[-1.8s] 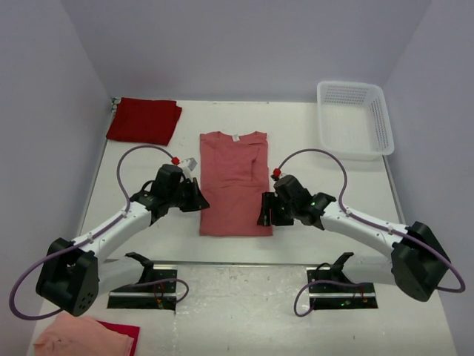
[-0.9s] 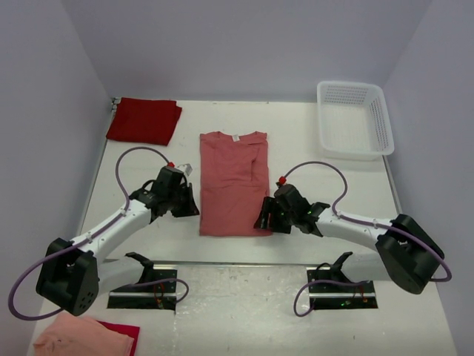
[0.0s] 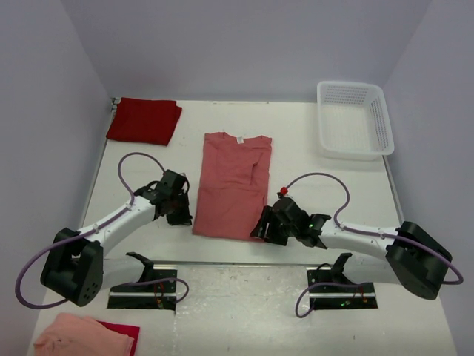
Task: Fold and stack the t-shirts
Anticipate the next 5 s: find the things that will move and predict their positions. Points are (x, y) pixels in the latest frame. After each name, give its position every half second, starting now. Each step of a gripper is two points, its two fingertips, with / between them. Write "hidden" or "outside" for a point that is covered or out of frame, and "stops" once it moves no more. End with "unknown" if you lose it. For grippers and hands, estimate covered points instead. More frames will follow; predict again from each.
robot's left gripper: (191, 223)/(191, 223) (191, 223)/(191, 223) (188, 222)/(188, 222) (189, 222)/(189, 222) (191, 227)/(192, 227) (193, 230)/(197, 228) (186, 228)/(194, 225) (189, 238)/(197, 234) (191, 236)/(202, 230) (193, 235)/(201, 232) (198, 233)/(198, 233)
robot's right gripper: (251, 236)/(264, 240) (251, 240)/(264, 246) (253, 238)/(266, 244) (259, 241)/(260, 242) stops

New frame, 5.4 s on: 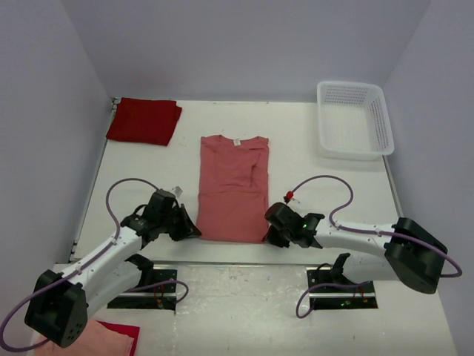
dusty pink t-shirt: (233, 190) (234, 195) (234, 195) (233, 180) (232, 165) stops
robot's left gripper: (200, 233)/(200, 233) (199, 235)/(199, 235) (196, 237)/(196, 237) (211, 172)/(211, 172) (202, 151)/(208, 149) (200, 116)/(215, 115) (240, 153)/(240, 153) (244, 145)/(244, 145) (241, 143)/(241, 143) (230, 125)/(230, 125) (227, 117)/(227, 117)
robot's right gripper: (265, 240)/(265, 240) (268, 242)/(268, 242) (266, 243)/(266, 243) (272, 178)/(272, 178) (254, 135)/(267, 136) (260, 128)/(276, 127) (242, 148)/(242, 148) (235, 175)/(235, 175) (236, 183)/(236, 183) (241, 191)/(241, 191) (241, 169)/(241, 169)

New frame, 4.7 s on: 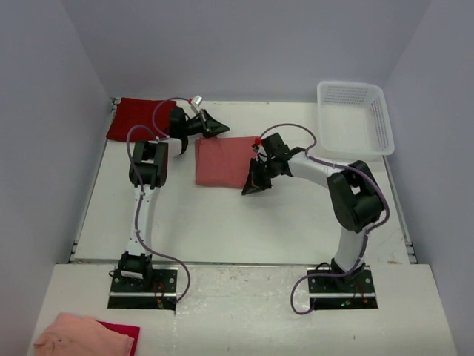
dusty pink t-shirt: (230, 162) (230, 162) (230, 162) (230, 165) (229, 175) (229, 191) (226, 198) stops
robot's left gripper: (229, 129)/(229, 129) (230, 130)/(230, 130) (232, 170)/(232, 170) (223, 181)/(223, 181) (220, 191)/(220, 191) (219, 213)/(219, 213) (215, 215)/(215, 215) (189, 187)/(210, 183) (177, 194)/(196, 190) (183, 200)/(199, 197) (190, 199)/(203, 196)
robot's right gripper: (243, 193)/(243, 193) (238, 151)/(238, 151) (247, 158)/(247, 158) (248, 166)/(248, 166) (250, 173)/(250, 173) (253, 194)/(253, 194) (247, 199)/(247, 199) (243, 176)/(259, 172) (268, 198)/(284, 192) (271, 206)/(286, 199) (273, 205)/(288, 197)

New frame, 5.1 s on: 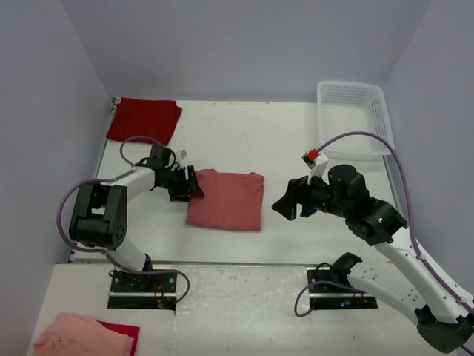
dusty pink t-shirt: (225, 200) (229, 201) (235, 196) (237, 183) (211, 148) (194, 130) (180, 114) (172, 107) (168, 105) stops
robot's left gripper: (191, 200)/(203, 195) (191, 200)/(203, 196) (226, 200)/(226, 200) (224, 187)/(224, 187) (197, 134)/(197, 134) (180, 117)/(180, 117) (165, 101)/(166, 101) (158, 92)/(158, 92) (154, 88)/(154, 88) (150, 88)/(150, 88) (150, 87)/(150, 87)
robot's right gripper: (273, 205)/(288, 197) (275, 206)/(289, 198) (276, 208)/(291, 199) (274, 211)/(289, 204) (270, 211)/(285, 205) (264, 217)/(278, 212) (261, 219)/(276, 214) stops

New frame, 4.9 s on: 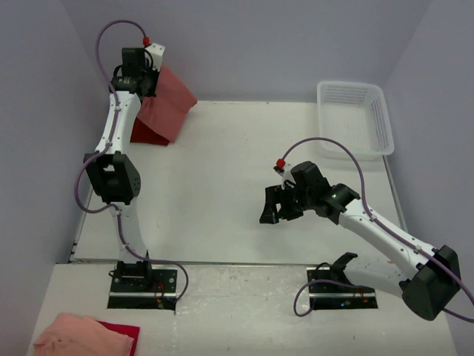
dusty pink t-shirt: (165, 104) (165, 103) (163, 101) (154, 105) (145, 113) stops
robot's left gripper: (150, 88)/(150, 88) (150, 87)/(150, 87) (148, 85)/(148, 85) (139, 88)/(139, 88) (114, 117)/(135, 120) (98, 89)/(123, 90) (128, 75)/(128, 75) (134, 101)/(134, 101) (132, 108)/(132, 108) (123, 112)/(123, 112) (117, 114)/(117, 114)

